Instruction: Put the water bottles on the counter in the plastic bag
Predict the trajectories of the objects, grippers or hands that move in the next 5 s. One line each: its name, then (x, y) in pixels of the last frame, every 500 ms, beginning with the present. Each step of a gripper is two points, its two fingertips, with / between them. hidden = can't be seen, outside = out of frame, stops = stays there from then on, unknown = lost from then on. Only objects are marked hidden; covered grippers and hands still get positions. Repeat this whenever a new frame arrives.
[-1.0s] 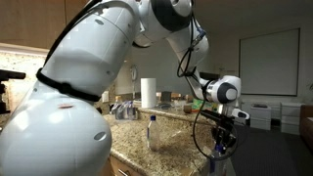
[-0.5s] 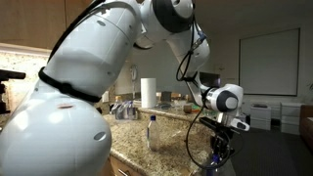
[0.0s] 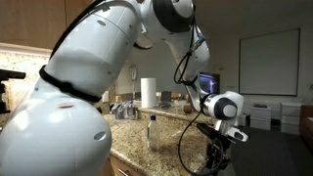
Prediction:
clear water bottle with blue cap: (153, 134) (153, 134) (153, 134) (153, 134) (153, 134) (153, 134) (153, 134) (153, 134) (154, 134) (156, 133) (178, 126)
gripper: (214, 174)/(209, 169) (223, 154)/(213, 145) (211, 124)/(199, 118) (190, 111)/(177, 108) (171, 107)/(159, 105) (162, 111)/(149, 109) (161, 116)/(147, 114) (160, 120)/(146, 118) (157, 121)/(150, 120) (157, 120)/(152, 119) (178, 111)/(173, 111)

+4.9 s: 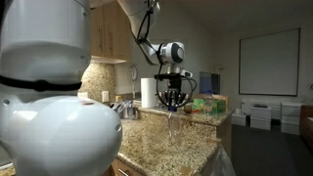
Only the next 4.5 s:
clear water bottle with blue cap: (174, 125) (201, 129) (211, 149) (215, 163) (216, 170) (209, 172) (206, 174) hidden hidden hidden
gripper: (174, 112)/(169, 111) (204, 115)/(198, 113) (220, 135)/(214, 131) (227, 153)/(221, 147) (231, 165)/(225, 159) (218, 167)/(214, 161) (214, 174)/(210, 168) (218, 174)/(210, 160) (218, 142)/(203, 131) (191, 112)/(176, 110)

